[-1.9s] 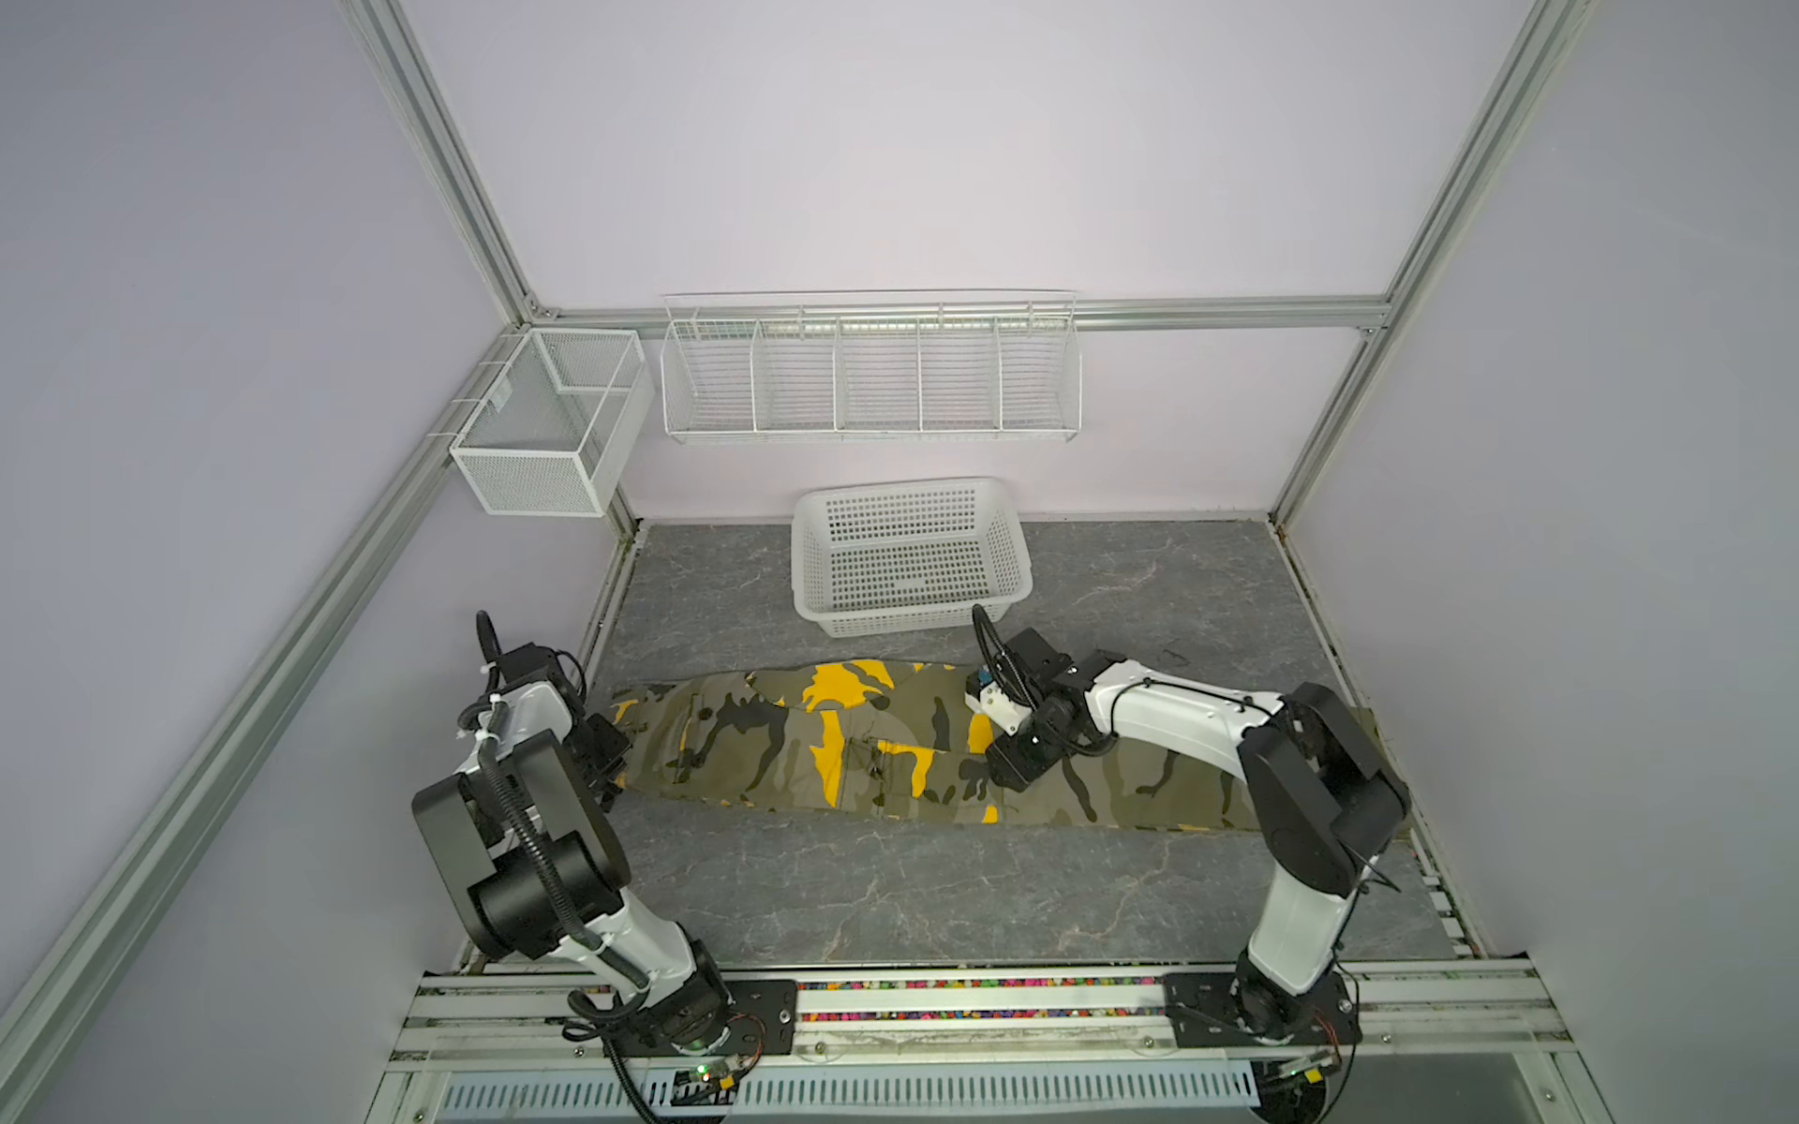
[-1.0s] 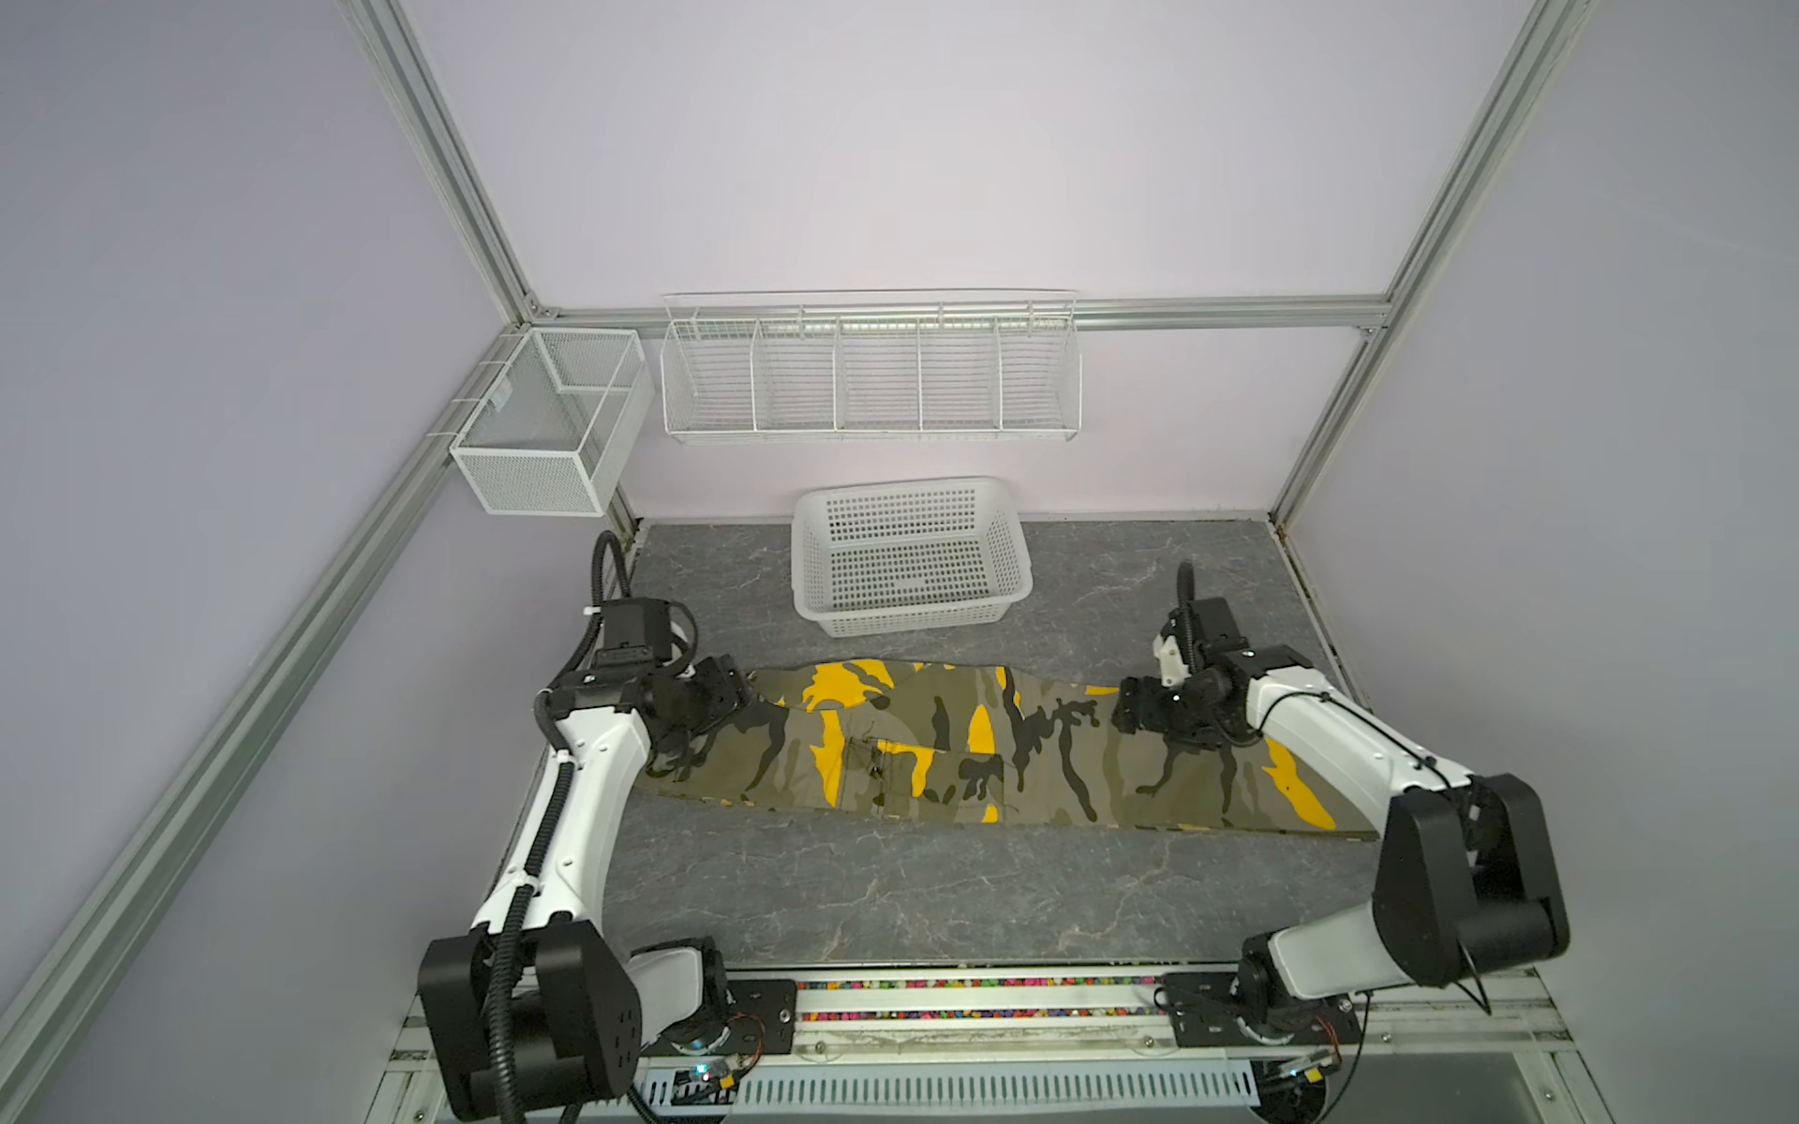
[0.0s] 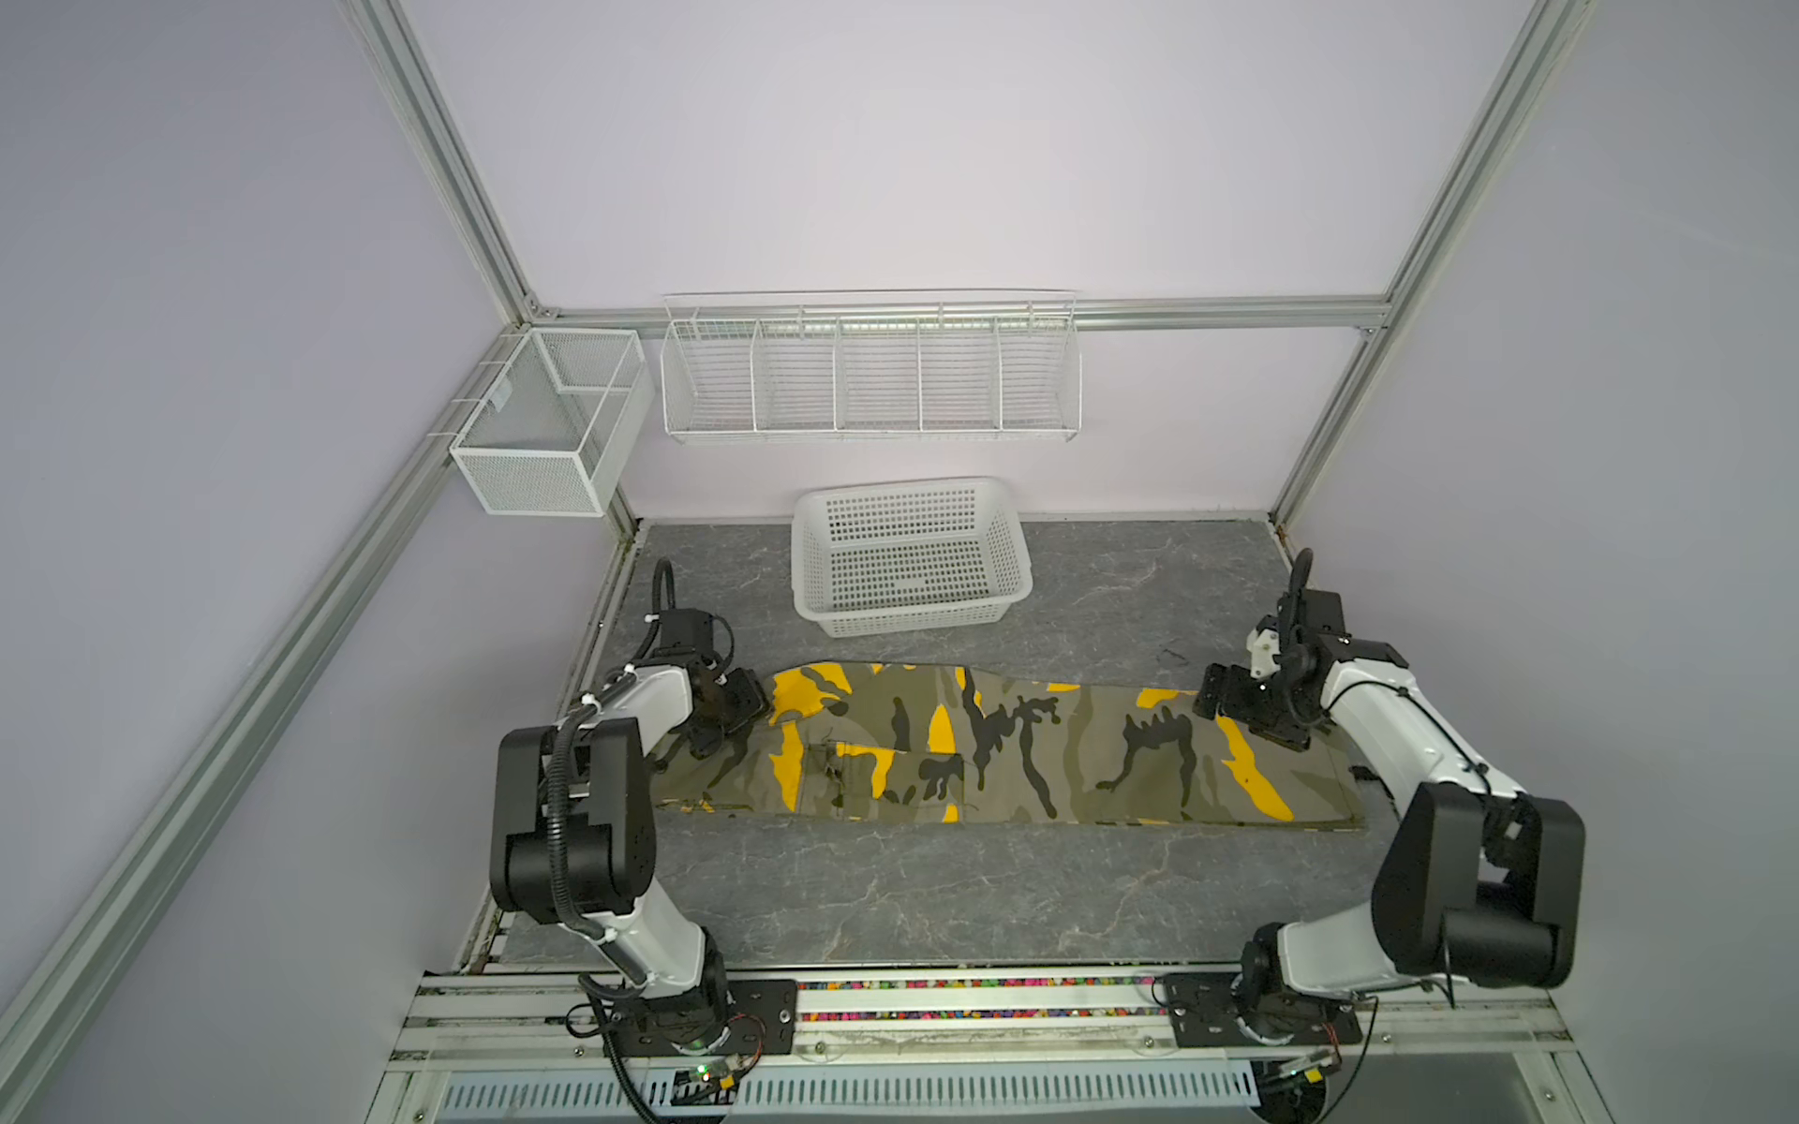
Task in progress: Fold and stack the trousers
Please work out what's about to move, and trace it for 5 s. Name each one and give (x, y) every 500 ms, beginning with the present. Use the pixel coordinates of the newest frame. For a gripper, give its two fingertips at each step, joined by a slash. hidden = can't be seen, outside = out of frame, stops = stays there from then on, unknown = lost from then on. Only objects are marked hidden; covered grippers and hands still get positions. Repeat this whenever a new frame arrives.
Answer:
camouflage trousers: (961, 747) (922, 753) (922, 753) (922, 753) (968, 750) (969, 747) (918, 747) (893, 747) stops
left gripper: (762, 691)/(753, 717) (731, 708)/(720, 728) (734, 652)/(748, 686) (740, 662)/(752, 696) (742, 668)/(752, 701) (744, 672)/(751, 704) (745, 678)/(751, 710) stops
right gripper: (1209, 672)/(1197, 711) (1228, 683)/(1228, 722) (1248, 683)/(1245, 722) (1248, 687)/(1249, 718) (1295, 668)/(1298, 695) (1259, 648)/(1262, 670) (1091, 660)/(1099, 678) (980, 678)/(993, 695) (942, 688)/(958, 705) (903, 680)/(928, 708) (1022, 678)/(1049, 698)

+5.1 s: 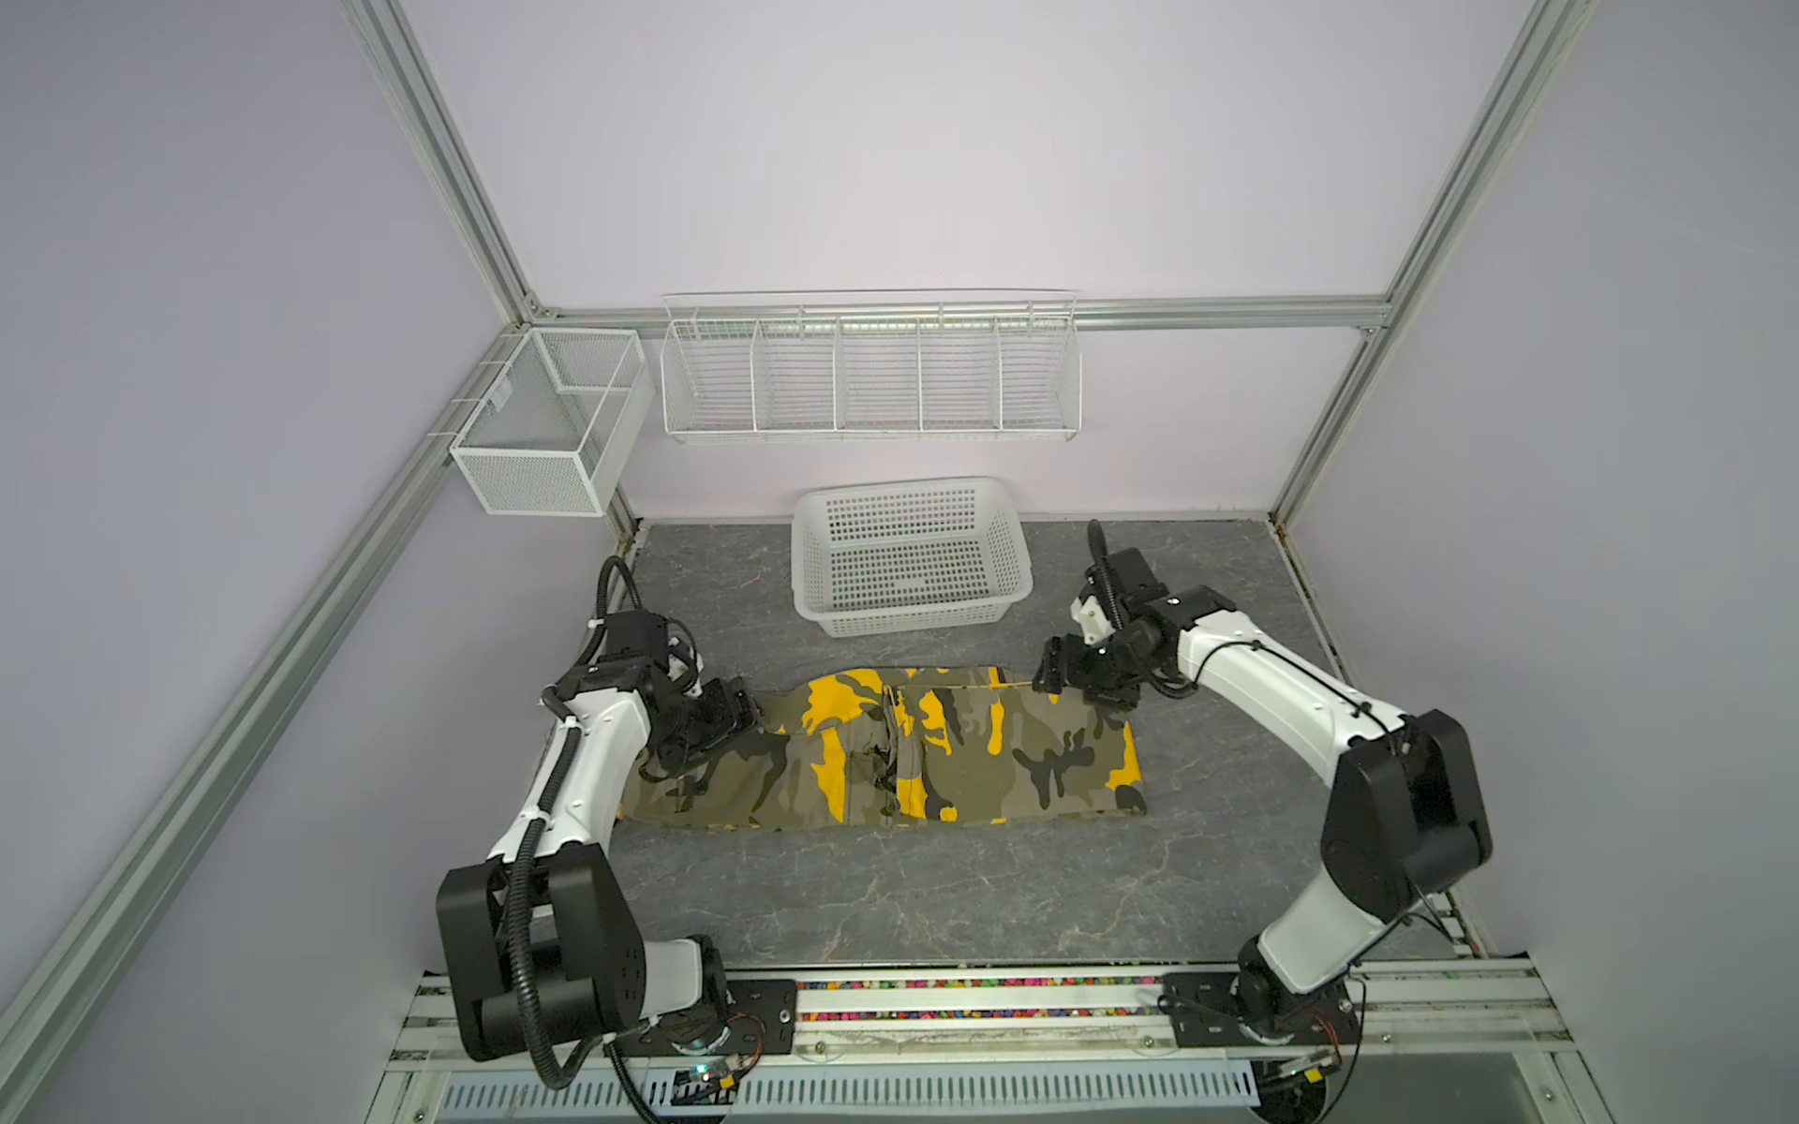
camouflage trousers: (891, 747) (891, 747) (898, 746) (953, 738) (1013, 719) (991, 718) (943, 732) (931, 741) (920, 751) stops
left gripper: (745, 691)/(751, 725) (748, 696)/(754, 728) (751, 700)/(756, 731) (755, 706)/(754, 735) (788, 717)/(782, 743) (792, 723)/(784, 748) (787, 725)/(781, 750) (784, 725)/(780, 752) (782, 725)/(779, 753) (777, 717)/(775, 747) (798, 705)/(798, 736)
right gripper: (1037, 677)/(1065, 697) (1078, 702)/(1101, 723) (1116, 718)/(1132, 737) (1181, 684)/(1192, 702) (1226, 640)/(1234, 658) (1127, 623)/(1136, 643) (953, 642)/(967, 658) (890, 670)/(905, 684) (826, 698)/(843, 710) (807, 707)/(831, 719) (920, 694)/(941, 713)

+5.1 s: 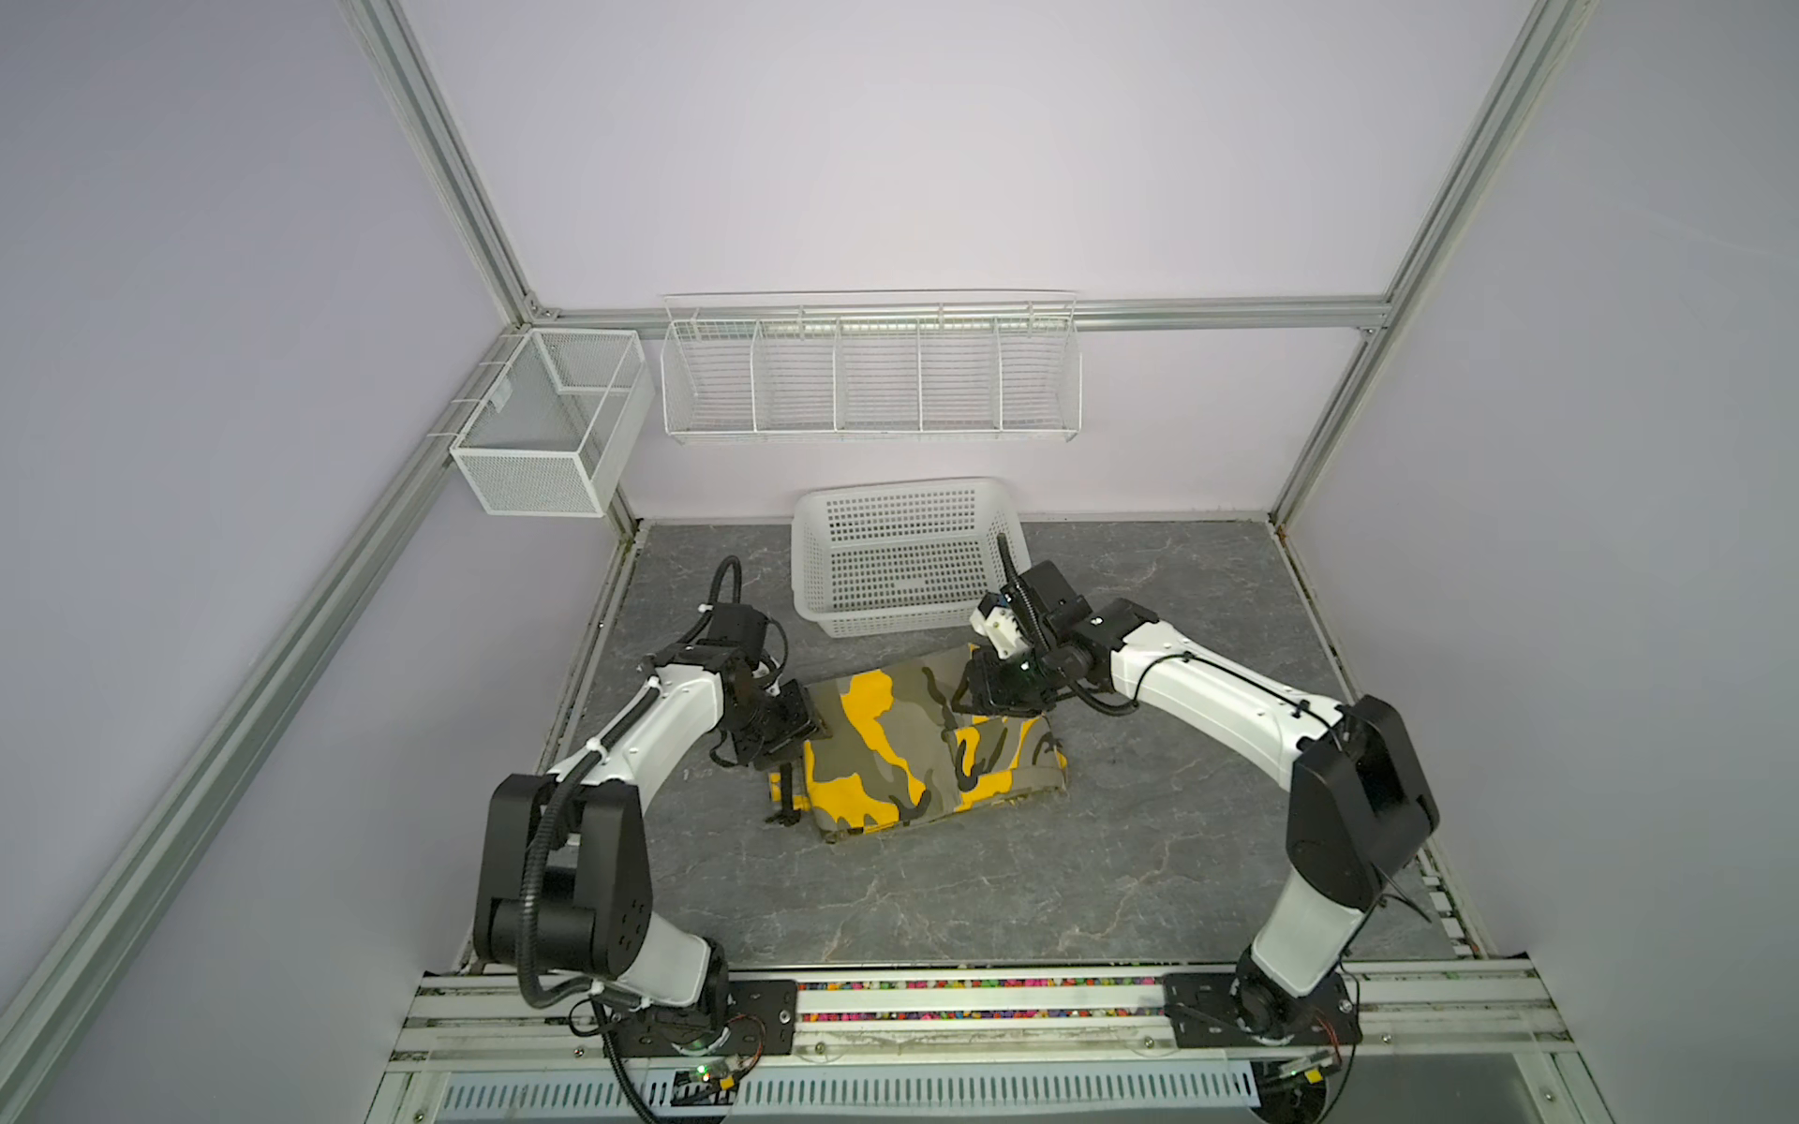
camouflage trousers: (914, 742) (914, 739) (902, 725) (885, 747) (871, 750) (866, 755) (869, 756) (871, 758) (881, 767) (897, 764) (953, 748)
left gripper: (807, 702)/(807, 733) (810, 697)/(807, 728) (796, 663)/(790, 691) (779, 705)/(765, 733) (767, 722)/(748, 750) (778, 716)/(763, 744) (781, 760)/(758, 793) (778, 772)/(752, 804) (786, 803)/(757, 839) (794, 795)/(763, 829) (799, 767)/(770, 799)
right gripper: (961, 688)/(981, 711) (1003, 705)/(1020, 722) (995, 714)/(1012, 731) (970, 731)/(989, 745) (958, 710)/(978, 726) (951, 726)/(973, 740) (943, 702)/(962, 719) (936, 682)/(952, 702) (946, 699)/(964, 719) (962, 729)/(981, 748) (1006, 720)/(1025, 738)

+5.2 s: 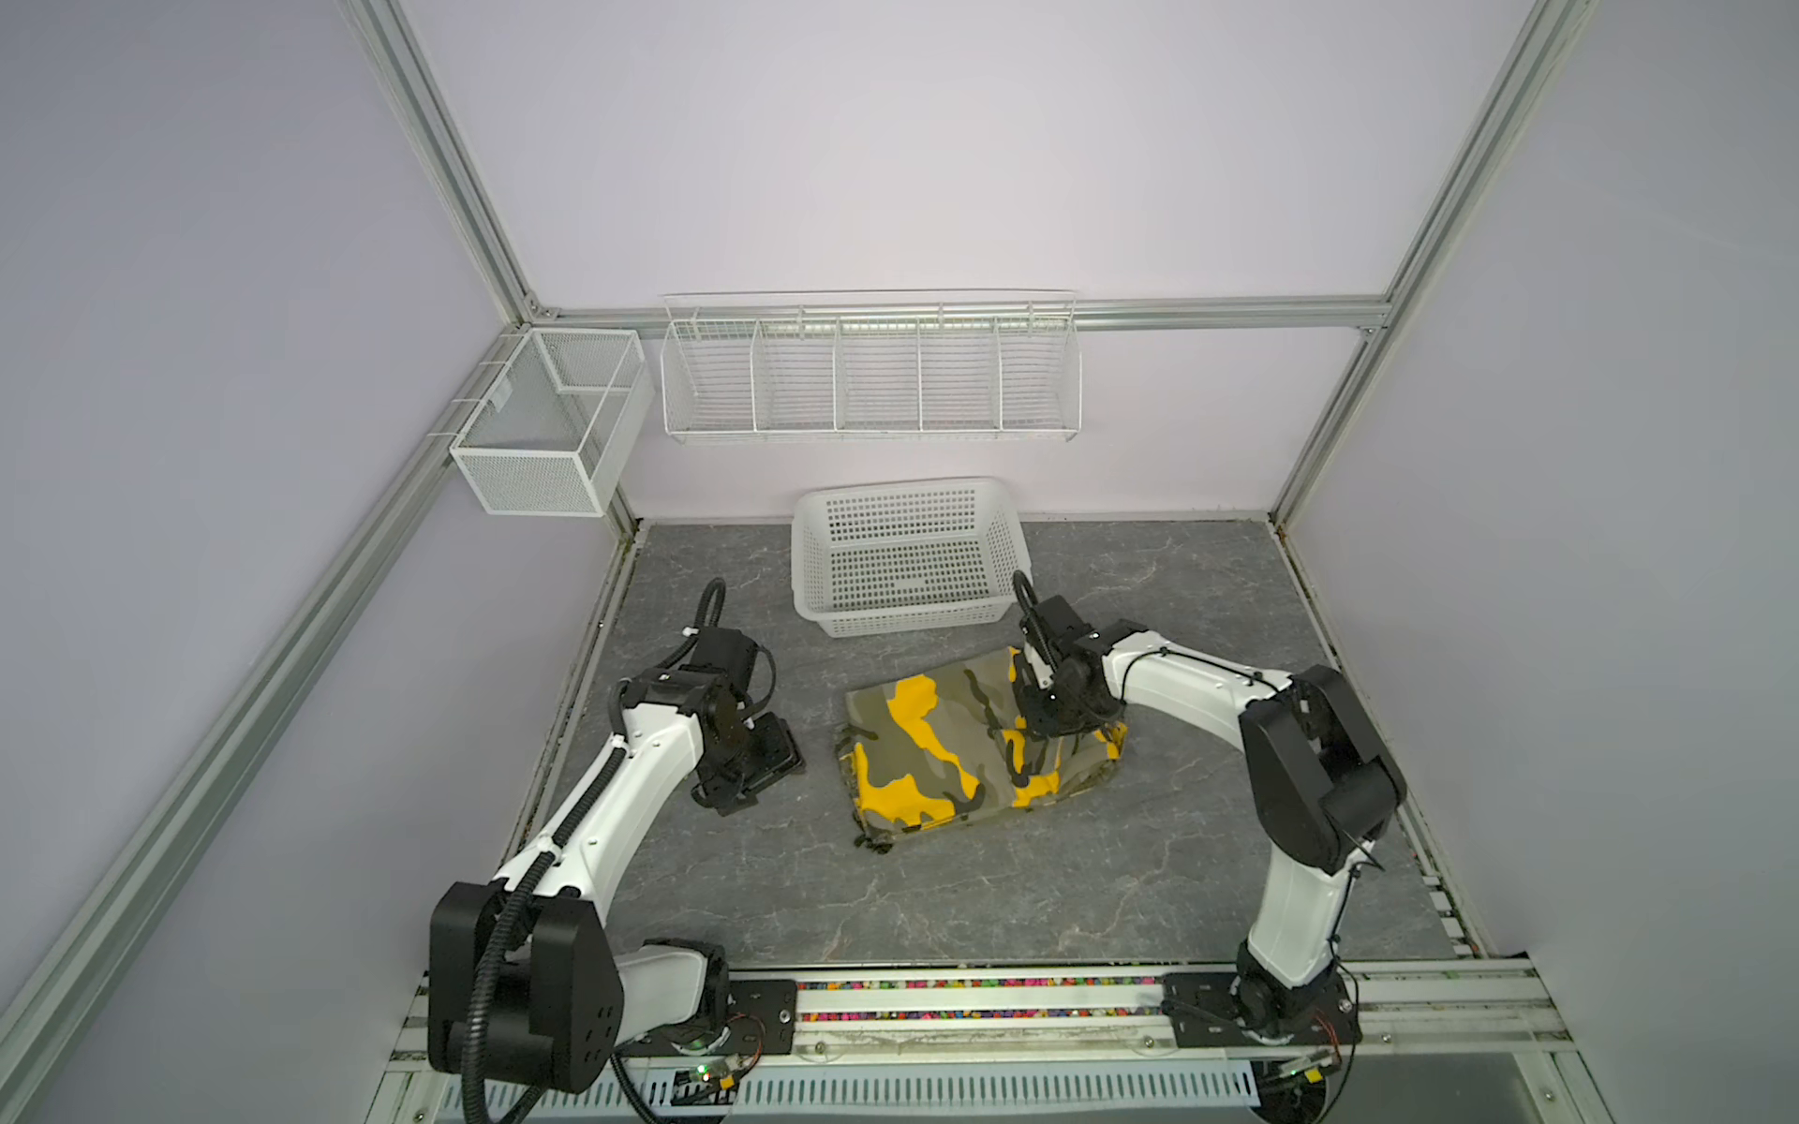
camouflage trousers: (975, 742) (1131, 689) (1147, 686) (1150, 660) (1156, 612) (1160, 598) (1164, 595) (1162, 587) (1154, 565) stops
left gripper: (801, 756)/(773, 787) (798, 716)/(807, 747) (809, 687)/(828, 718) (829, 646)/(856, 674) (840, 630)/(864, 658) (847, 638)/(867, 666) (850, 638)/(870, 666) (850, 637)/(872, 665) (833, 631)/(852, 662) (783, 668)/(791, 705) (762, 663)/(768, 702)
right gripper: (1023, 717)/(1043, 733) (1176, 672)/(1196, 689) (1113, 653)/(1114, 683) (1113, 635)/(1114, 665) (1122, 587)/(1128, 614) (1128, 574)/(1137, 601) (1156, 588)/(1160, 618) (1205, 621)/(1204, 649) (1203, 594)/(1199, 624) (1186, 653)/(1187, 688) (1170, 673)/(1171, 713)

